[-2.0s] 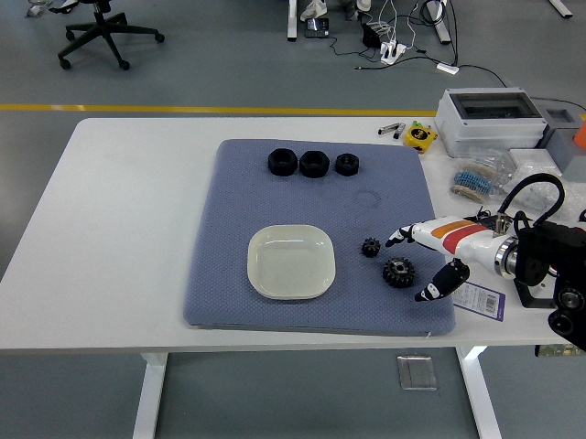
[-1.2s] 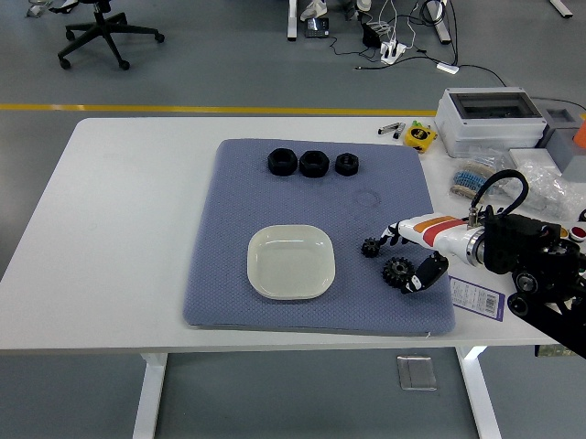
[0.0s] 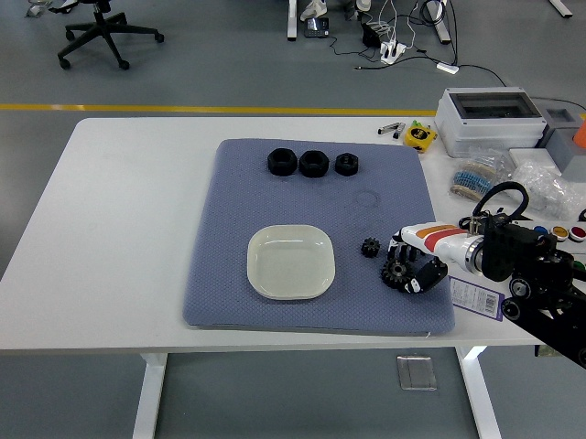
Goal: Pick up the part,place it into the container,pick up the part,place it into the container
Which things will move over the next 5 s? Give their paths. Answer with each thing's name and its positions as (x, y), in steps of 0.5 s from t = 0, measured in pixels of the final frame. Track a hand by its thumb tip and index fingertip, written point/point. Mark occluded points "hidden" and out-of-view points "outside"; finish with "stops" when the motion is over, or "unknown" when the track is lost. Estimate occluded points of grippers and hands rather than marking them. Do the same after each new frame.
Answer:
large black gear: (396, 273) (393, 265) (354, 243) (293, 244) (289, 277) (285, 282) stops
white and black robot hand: (405, 289)/(389, 258) (399, 281)/(386, 251) (358, 262)/(347, 230) (299, 262)/(285, 230) (300, 276)/(275, 230) (340, 249)/(320, 194) (358, 259)/(350, 234) (368, 255)/(360, 241) (369, 260)/(363, 249) (367, 262)/(363, 252) (363, 259)/(361, 247)

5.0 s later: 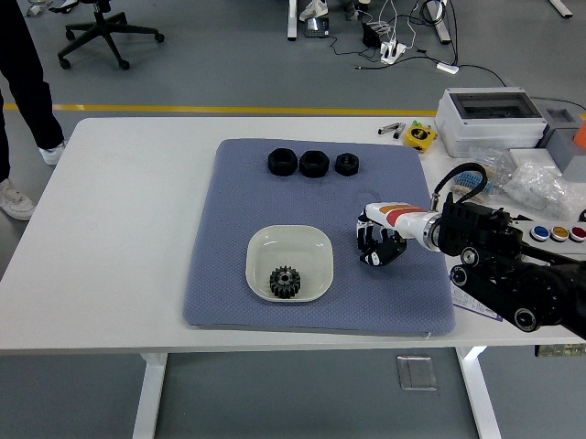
small black gear: (369, 246) (327, 228) (280, 270) (262, 281) stops
white and black robot hand: (363, 259)/(361, 247) (318, 241)/(316, 227) (280, 258)/(267, 207) (274, 255)/(263, 185) (321, 196)/(333, 128) (458, 126)/(441, 72) (486, 117)/(465, 102) (484, 135)/(461, 128) (496, 136)/(463, 133) stops

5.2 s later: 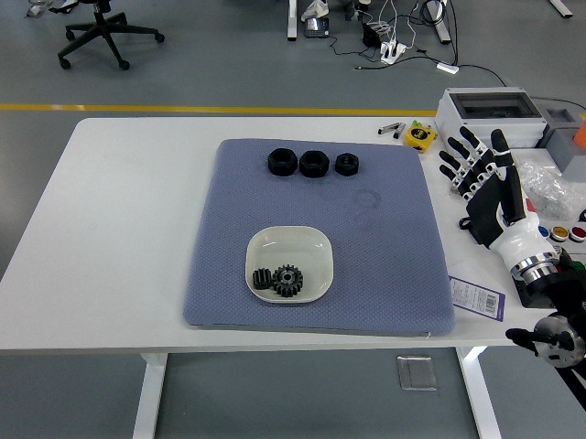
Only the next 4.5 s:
white and black robot hand: (496, 131)/(461, 129) (494, 131)/(460, 129) (494, 134)/(461, 132) (495, 134)/(463, 134) (494, 137)/(464, 137) (487, 141)/(459, 141) (486, 145)/(459, 145) (486, 147)/(459, 148) (490, 144)/(462, 146) (489, 145)/(463, 148)

